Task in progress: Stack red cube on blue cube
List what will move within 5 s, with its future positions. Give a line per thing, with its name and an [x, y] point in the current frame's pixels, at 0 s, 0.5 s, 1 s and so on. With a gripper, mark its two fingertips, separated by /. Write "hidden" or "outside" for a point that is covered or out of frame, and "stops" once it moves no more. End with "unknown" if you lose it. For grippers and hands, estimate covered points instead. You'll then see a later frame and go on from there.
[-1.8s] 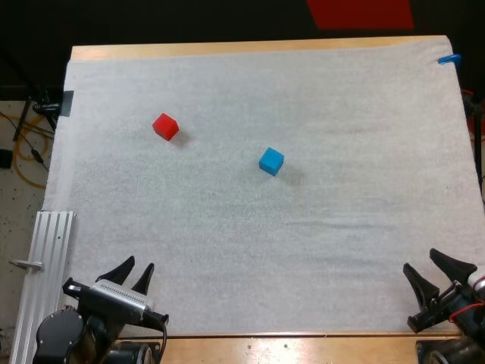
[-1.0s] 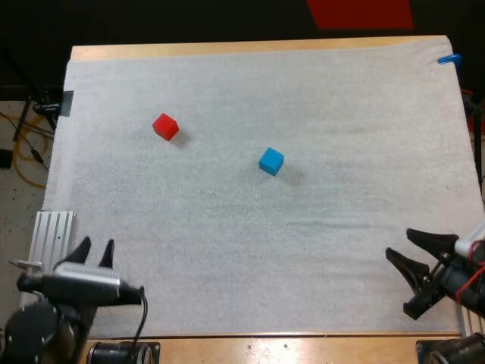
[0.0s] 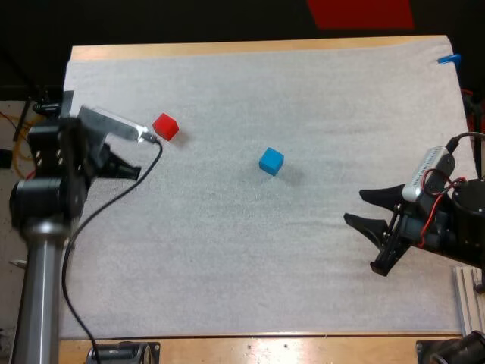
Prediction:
red cube: [165, 127] [165, 127] [165, 127] [165, 127] [167, 128] [197, 139] [217, 151] [221, 155] stops
robot's left gripper: [100, 138]/[101, 138] [134, 101]/[134, 101] [150, 96]/[150, 96] [158, 107]/[158, 107] [157, 110]/[157, 110] [183, 132]/[183, 132] [216, 138]/[216, 138] [172, 91]/[172, 91] [148, 129]/[148, 129] [145, 204]/[145, 204] [142, 232]/[142, 232]
robot's right gripper: [348, 221]/[360, 192] [347, 217]/[360, 189] [347, 217]/[360, 190] [348, 216]/[361, 189] [348, 215]/[362, 188] [349, 214]/[363, 187] [349, 214]/[363, 187] [351, 209]/[370, 178] [332, 187]/[351, 156] [287, 178]/[300, 146] [231, 165]/[242, 135]

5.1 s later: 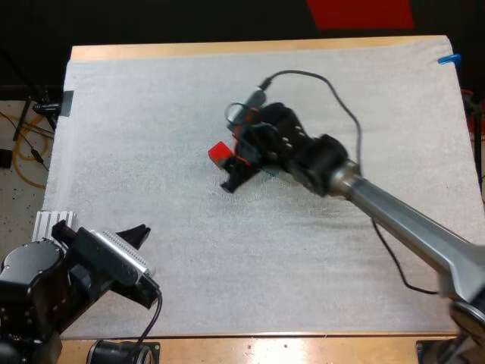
red cube: [221, 155] [221, 155] hidden hidden [217, 118] [248, 115] [271, 128] [273, 143] [271, 152] [269, 157] [270, 158]
robot's left gripper: [143, 232]/[143, 232] [147, 233]/[147, 233] [147, 233]/[147, 233] [147, 233]/[147, 233] [147, 233]/[147, 233] [147, 233]/[147, 233] [147, 233]/[147, 233] [148, 246]/[148, 246] [151, 248]/[151, 248] [151, 248]/[151, 248] [151, 239]/[151, 239]
robot's right gripper: [222, 161]/[232, 132] [206, 147]/[221, 118] [212, 159]/[226, 132] [215, 163]/[227, 143] [211, 140]/[221, 122] [246, 107]/[260, 88] [267, 140]/[281, 124] [270, 153]/[284, 137] [265, 162]/[278, 146] [261, 167]/[280, 143] [259, 141]/[283, 114]

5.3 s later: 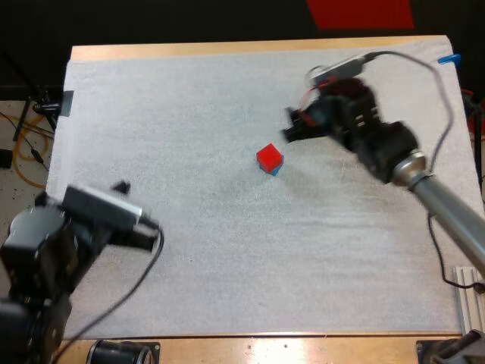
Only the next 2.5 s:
robot's left gripper: [124, 185]/[124, 185] [122, 137]/[122, 137] [72, 146]/[72, 146] [70, 218]/[70, 218] [71, 270]/[71, 270] [91, 271]/[91, 271]
robot's right gripper: [297, 111]/[326, 86] [435, 71]/[476, 59] outside [464, 187]/outside [465, 243]/outside [452, 256]/outside

